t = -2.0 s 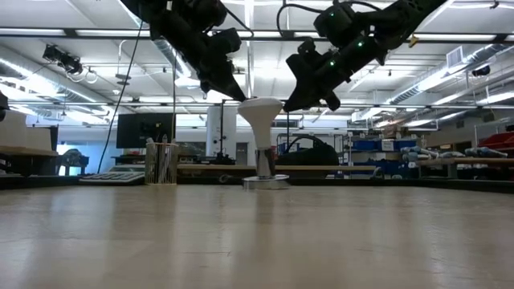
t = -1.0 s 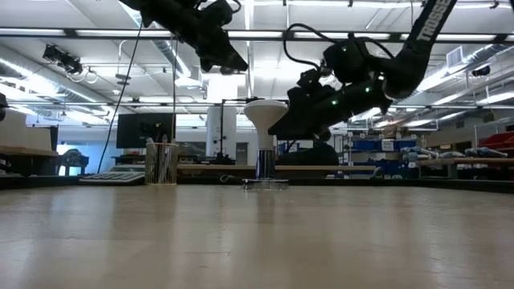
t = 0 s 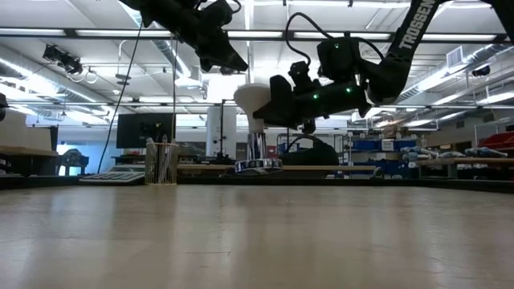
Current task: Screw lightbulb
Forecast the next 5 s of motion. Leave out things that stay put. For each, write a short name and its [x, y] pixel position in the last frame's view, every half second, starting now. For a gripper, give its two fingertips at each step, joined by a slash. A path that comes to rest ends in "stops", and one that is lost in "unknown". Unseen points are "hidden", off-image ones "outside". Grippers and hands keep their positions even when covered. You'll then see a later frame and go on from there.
white light bulb: [254, 108] [252, 118] [235, 136] [209, 161] [199, 166] [197, 166] [190, 166] [186, 166] [200, 167] stops
chrome lamp socket: [258, 155] [256, 166] [255, 170] stops
robot's left gripper: [246, 66]/[246, 66] [246, 65]/[246, 65] [246, 65]/[246, 65] [242, 72]/[242, 72] [237, 98]/[237, 98] [208, 133]/[208, 133] [208, 147]/[208, 147] [214, 152]/[214, 152] [200, 142]/[200, 142] [207, 145]/[207, 145] [235, 114]/[235, 114]
robot's right gripper: [255, 116]/[262, 120] [254, 124]/[260, 128] [253, 131]/[261, 135] [255, 137]/[265, 141] [269, 138]/[270, 138] [262, 130]/[262, 130] [263, 130]/[263, 131] [267, 126]/[268, 126] [271, 104]/[271, 104] [273, 108]/[274, 109] [275, 108]/[275, 108]

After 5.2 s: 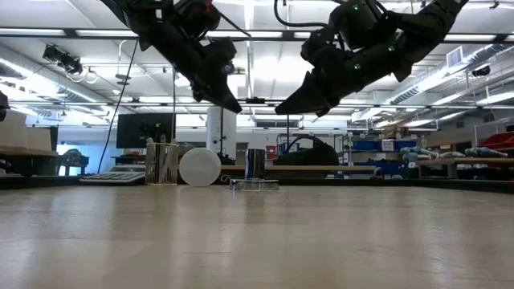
robot's left gripper: [240, 108]/[240, 108] [243, 105]/[243, 105] [247, 101]/[247, 101] [248, 100]/[248, 100] [250, 97]/[250, 97] [247, 84]/[247, 84] [227, 66]/[227, 66] [190, 65]/[190, 65] [167, 84]/[167, 84] [152, 103]/[152, 103] [146, 99]/[146, 99]
robot's right gripper: [277, 112]/[277, 112] [311, 88]/[311, 88] [361, 77]/[361, 77] [384, 77]/[384, 77] [404, 68]/[404, 68] [401, 79]/[401, 79] [400, 79]/[400, 79] [398, 83]/[397, 83] [395, 86]/[395, 86] [393, 90]/[393, 90] [392, 93]/[392, 93]

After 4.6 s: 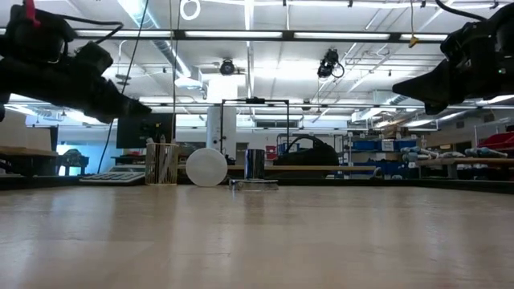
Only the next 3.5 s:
robot's left gripper: [150, 110]/[150, 110] [145, 97]/[145, 97] [145, 96]/[145, 96] [146, 91]/[146, 91] [146, 86]/[146, 86] stops

